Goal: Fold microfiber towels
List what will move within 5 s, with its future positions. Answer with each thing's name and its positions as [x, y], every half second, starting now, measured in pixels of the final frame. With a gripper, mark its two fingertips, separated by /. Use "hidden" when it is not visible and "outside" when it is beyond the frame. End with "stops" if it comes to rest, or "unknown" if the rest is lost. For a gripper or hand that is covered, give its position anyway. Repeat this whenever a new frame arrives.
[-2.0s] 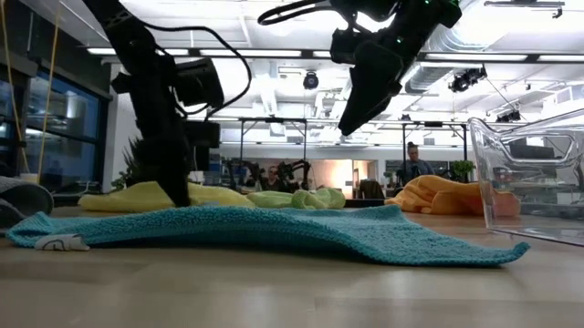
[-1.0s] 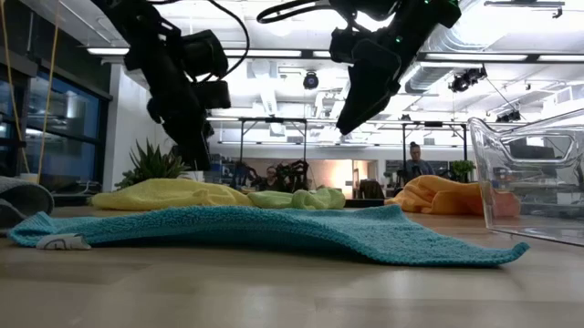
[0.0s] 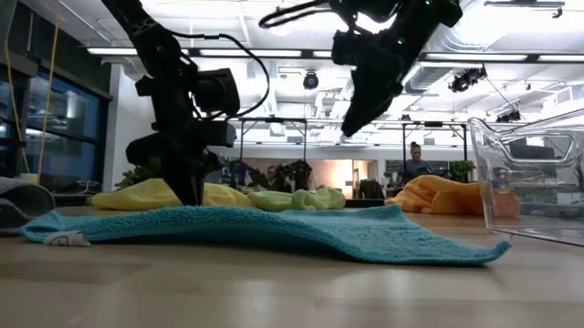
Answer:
teal microfiber towel: [272, 231] [272, 231] [272, 230] [272, 230] [272, 229] [273, 228] [274, 228] [274, 227] [283, 217] [297, 201] [309, 187]
robot's left gripper: [195, 214]/[194, 215] [194, 213]/[194, 213] [194, 211]/[194, 211] [197, 209]/[197, 209] [197, 209]/[197, 209] [198, 209]/[198, 209] [198, 209]/[198, 209] [198, 209]/[198, 209] [203, 201]/[203, 201] [224, 166]/[224, 166] [217, 121]/[217, 121]
robot's right gripper: [346, 134]/[349, 137] [393, 181]/[404, 195] [374, 185]/[399, 207] [378, 195]/[407, 215] [358, 189]/[386, 211] [352, 201]/[380, 222] [349, 192]/[371, 212] [358, 201]/[360, 202] [366, 190]/[366, 190] [378, 144]/[378, 144] [390, 138]/[390, 138]

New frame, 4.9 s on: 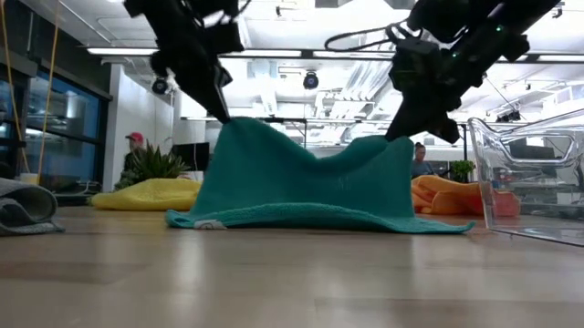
teal microfiber towel: [308, 188] [310, 185] [312, 183] [319, 206] [321, 215] [321, 215] [321, 215] [292, 211] [283, 210] stops
robot's left gripper: [226, 122]/[226, 122] [194, 141]/[194, 141] [193, 143]/[192, 143] [190, 142]/[180, 138] [234, 104]/[226, 95] [272, 139]/[272, 138] [258, 210]/[258, 210] [227, 218]/[227, 218] [229, 171]/[229, 171] [208, 200]/[208, 200] [176, 199]/[176, 199]
robot's right gripper: [388, 140]/[388, 140] [414, 137]/[414, 137] [418, 139]/[418, 139] [427, 126]/[428, 142] [389, 82]/[392, 109] [364, 103]/[365, 105] [361, 59]/[361, 59] stops

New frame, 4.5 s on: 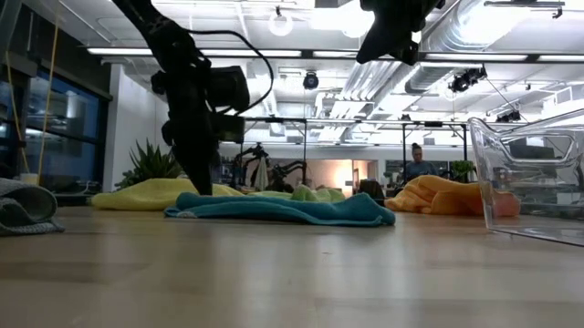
teal microfiber towel: [283, 210] [281, 210] [280, 209] [280, 209] [275, 207] [269, 206] stops
robot's left gripper: [208, 200]/[208, 200] [176, 199]/[176, 199] [148, 159]/[148, 159] [212, 207]/[212, 207] [194, 195]/[194, 195] [145, 207]/[145, 207] [229, 144]/[229, 144] [185, 194]/[185, 194] [162, 198]/[162, 198] [231, 110]/[231, 110] [242, 128]/[242, 128]
robot's right gripper: [359, 63]/[359, 63] [358, 62]/[358, 62] [357, 63]/[357, 63] [353, 61]/[353, 61] [352, 60]/[352, 60] [353, 61]/[353, 61] [353, 61]/[353, 61] [352, 61]/[352, 61] [352, 61]/[352, 61] [357, 129]/[357, 129] [334, 202]/[334, 202]

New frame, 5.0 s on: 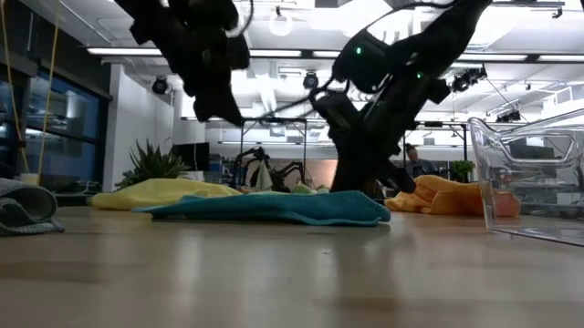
teal microfiber towel: [270, 208] [264, 211] [263, 211] [263, 212] [263, 211] [263, 211] [263, 211] [263, 211] [264, 211] [286, 208] [325, 198]
robot's left gripper: [242, 128]/[242, 128] [234, 183]/[234, 183] [238, 195]/[238, 195] [238, 200]/[238, 200] [226, 178]/[226, 178] [226, 95]/[226, 95] [211, 26]/[211, 26] [210, 26]/[210, 26] [207, 27]/[207, 27] [206, 30]/[206, 30] [208, 32]/[208, 32]
robot's right gripper: [334, 202]/[334, 202] [354, 207]/[354, 207] [349, 183]/[349, 183] [376, 209]/[376, 209] [396, 173]/[396, 173] [400, 141]/[400, 141] [381, 168]/[393, 180] [354, 201]/[386, 219] [334, 217]/[364, 226] [372, 225]/[373, 226] [441, 194]/[441, 194]

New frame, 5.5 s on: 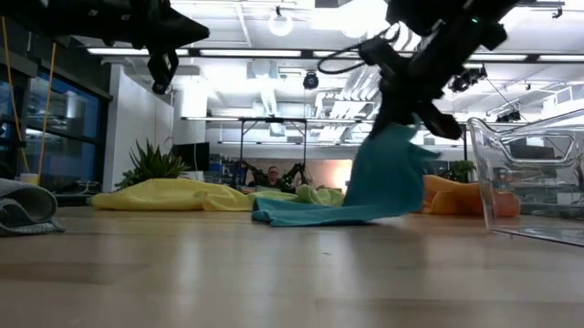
teal microfiber towel: [365, 189] [338, 193] [310, 199] [292, 210] stops
robot's right gripper: [369, 140]/[369, 140] [322, 156]/[322, 156] [298, 161]/[299, 161] [263, 117]/[279, 141] [331, 142]/[353, 158] [364, 141]/[384, 165] [352, 166]/[372, 184] [342, 183]/[369, 202] [335, 180]/[364, 200] [331, 174]/[370, 204] [322, 181]/[364, 212]

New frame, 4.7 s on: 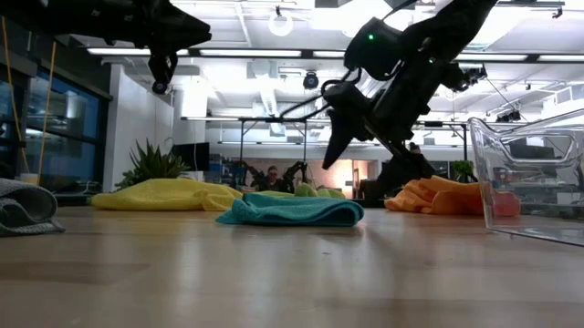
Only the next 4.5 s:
teal microfiber towel: [292, 210] [292, 210] [292, 210] [323, 208] [359, 175] [415, 110] [518, 63] [558, 77] [557, 133] [557, 189]
robot's left gripper: [211, 36]/[210, 30] [211, 36]/[210, 30] [208, 49]/[207, 44] stops
robot's right gripper: [326, 170]/[366, 202] [304, 191]/[348, 217] [318, 220]/[350, 229] [335, 220]/[335, 220] [385, 165]/[385, 165] [407, 42]/[407, 42] outside outside outside outside

